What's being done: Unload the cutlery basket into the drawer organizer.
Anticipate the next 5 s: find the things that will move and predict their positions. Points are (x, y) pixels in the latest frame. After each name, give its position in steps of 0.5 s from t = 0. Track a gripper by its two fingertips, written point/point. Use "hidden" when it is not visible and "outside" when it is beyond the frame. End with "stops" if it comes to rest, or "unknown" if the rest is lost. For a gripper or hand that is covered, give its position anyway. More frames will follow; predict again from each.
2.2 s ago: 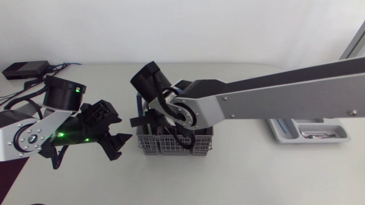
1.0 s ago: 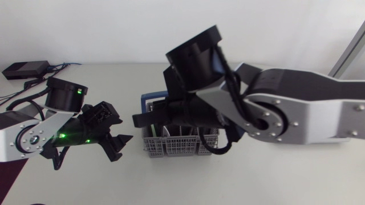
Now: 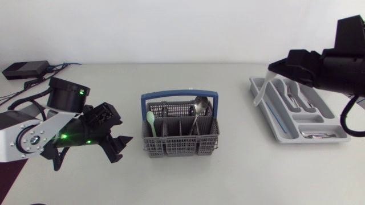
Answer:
white plastic spoon: (264, 87) (310, 101) (330, 118) (332, 129) (328, 132) (324, 135) (322, 135) (322, 135) hidden hidden (322, 135)
robot's left gripper: (122, 122)/(132, 140) (123, 122)/(134, 140) (125, 123)/(135, 141) (127, 123)/(138, 142) (128, 123)/(139, 142) (128, 123)/(139, 142) (129, 123)/(140, 142) (131, 123)/(142, 142) (132, 120)/(143, 140) (130, 118)/(142, 137) (126, 120)/(138, 139)
robot's right gripper: (269, 69)/(269, 69) (311, 87)/(311, 87) (327, 107)/(327, 107) (327, 121)/(327, 121) (327, 123)/(327, 123) (319, 136)/(325, 135) (316, 129)/(334, 128) (259, 118)/(277, 110) (205, 127)/(222, 114) (170, 130)/(186, 115) (150, 123)/(168, 111)

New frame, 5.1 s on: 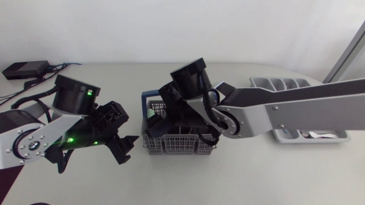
robot's right gripper: (148, 122)/(166, 111) (146, 116)/(161, 108) (148, 118)/(158, 112) (147, 118)/(154, 114) (150, 124)/(152, 123) (150, 123)/(151, 122) (147, 116)/(148, 115) (147, 119)/(147, 118) (148, 120)/(148, 120) (148, 117)/(154, 113) (147, 123)/(156, 117)

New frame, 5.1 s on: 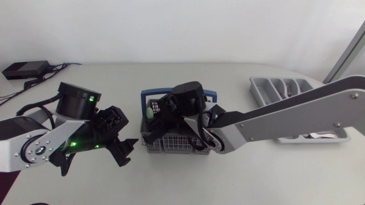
gray cutlery basket with blue handle: (179, 124) (179, 124) (179, 124) (179, 124) (178, 124) (179, 124) (183, 125) (185, 126) stops
green plastic spoon: (152, 122) (151, 122) (151, 122) (151, 122) (151, 122) hidden (152, 124) (155, 112) (194, 77) (254, 85) (302, 96)
robot's right gripper: (146, 121)/(155, 115) (148, 114)/(157, 108) (146, 108)/(156, 103) (147, 111)/(153, 108) (147, 115)/(151, 112) (146, 115)/(147, 114) (148, 117)/(148, 117) (149, 98)/(149, 98) (194, 61)/(194, 61) (263, 62)/(263, 62) (303, 87)/(303, 87)

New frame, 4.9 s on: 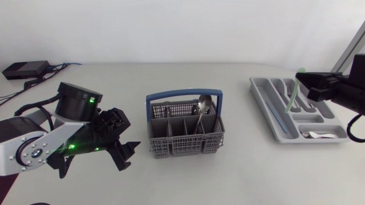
green plastic spoon: (295, 90) (316, 110) (323, 120) (320, 129) (318, 135) (318, 136) (318, 136) hidden hidden hidden hidden
robot's left gripper: (129, 125)/(140, 144) (134, 119)/(145, 139) (139, 114)/(151, 133) (141, 115)/(153, 134) (141, 115)/(153, 134) (153, 110)/(165, 131) (162, 113)/(174, 133) (167, 113)/(178, 132) (170, 109)/(182, 128) stops
robot's right gripper: (295, 75)/(295, 75) (313, 101)/(313, 101) (317, 112)/(317, 112) (315, 127)/(315, 126) (314, 135)/(319, 128) (314, 121)/(324, 111) (268, 120)/(277, 111) (220, 126)/(230, 115) (204, 121)/(214, 113) (199, 117)/(210, 110) (197, 108)/(209, 103)

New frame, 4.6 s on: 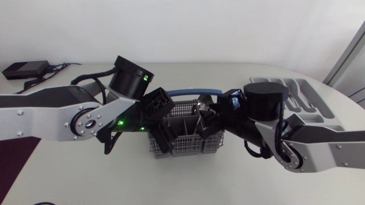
robot's left gripper: (169, 112)/(181, 132) (169, 112)/(181, 131) (169, 113)/(180, 133) (169, 113)/(180, 133) (169, 113)/(180, 133) (170, 114)/(181, 134) (184, 113)/(196, 134) (167, 107)/(180, 128) (132, 103)/(145, 122) (141, 89)/(147, 94) (154, 101)/(157, 103)
robot's right gripper: (199, 112)/(210, 106) (199, 107)/(210, 102) (203, 105)/(215, 101) (199, 108)/(211, 103) (199, 103)/(201, 102) (211, 102)/(213, 101) (216, 112)/(222, 109) (214, 118)/(222, 115) (219, 126)/(222, 124) (212, 144)/(212, 143) (215, 132)/(215, 132)

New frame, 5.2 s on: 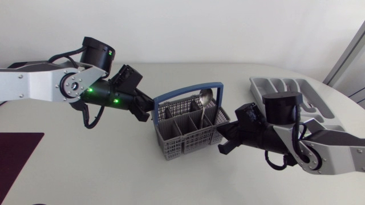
robot's left gripper: (157, 104)/(159, 107) (157, 106)/(160, 110) (150, 105)/(157, 114) (151, 106)/(159, 115) (151, 105)/(159, 115) (152, 104)/(159, 114) (152, 105)/(160, 114) (152, 104)/(160, 114) (152, 107)/(160, 116) stops
robot's right gripper: (217, 129)/(217, 129) (223, 122)/(224, 120) (210, 110)/(217, 107) (205, 109)/(212, 107) (199, 111)/(207, 108) (197, 110)/(204, 107) (193, 107)/(200, 105) (196, 106)/(197, 105) (195, 107)/(195, 106) (196, 114)/(196, 114) (204, 116)/(204, 116)

